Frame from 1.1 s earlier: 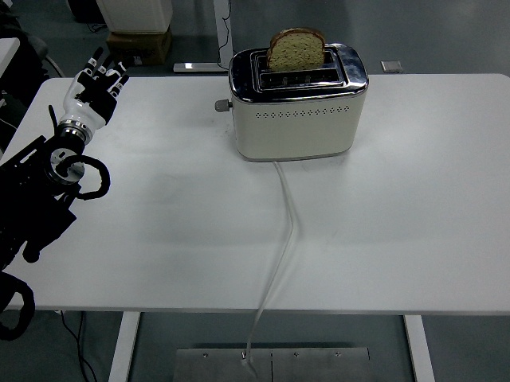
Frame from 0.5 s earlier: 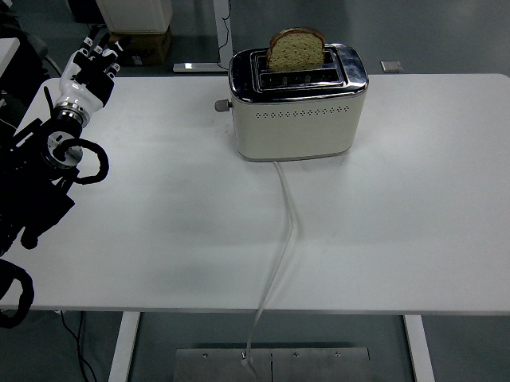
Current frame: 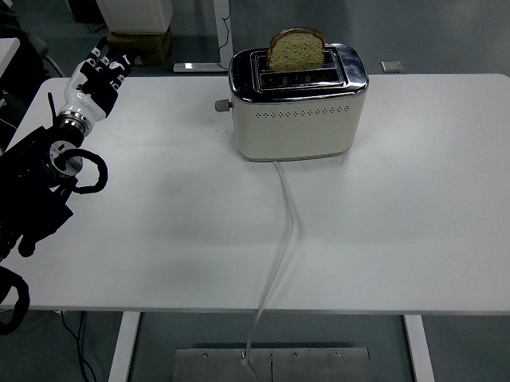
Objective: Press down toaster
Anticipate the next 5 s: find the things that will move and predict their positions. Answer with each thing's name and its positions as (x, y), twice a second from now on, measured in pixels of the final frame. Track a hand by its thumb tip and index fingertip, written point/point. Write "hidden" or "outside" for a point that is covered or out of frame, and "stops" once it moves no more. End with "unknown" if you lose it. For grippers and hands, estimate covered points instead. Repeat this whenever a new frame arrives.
slice of bread: (296, 53) (296, 53) (296, 53) (296, 53) (296, 53) (296, 53) (296, 53) (296, 56) (296, 58) (296, 64) (297, 65)
black and white robot hand: (137, 52)/(104, 39) (168, 95)/(144, 52) (169, 106)/(158, 42) (168, 137)/(174, 68) (176, 154)/(187, 88) (192, 166)/(208, 102) (192, 164)/(208, 100) (202, 165)/(219, 101) (204, 172)/(222, 109) (206, 177)/(223, 115) (211, 186)/(226, 125)

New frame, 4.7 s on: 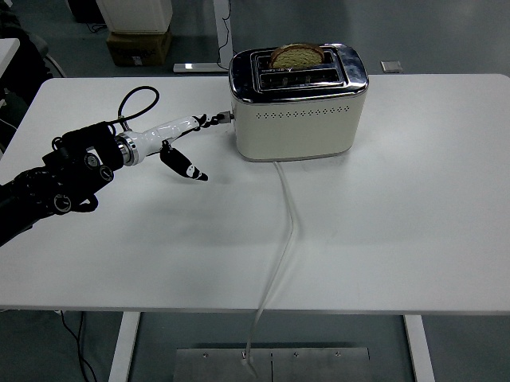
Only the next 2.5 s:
gray toaster lever: (226, 118) (224, 114) (222, 107) stops
slice of bread: (296, 67) (297, 65) (301, 54) stops
black and white robot hand: (208, 178)/(225, 117) (212, 189)/(227, 129) (207, 188)/(220, 128) (184, 157)/(184, 97) (166, 119)/(148, 68) (161, 92)/(127, 60)

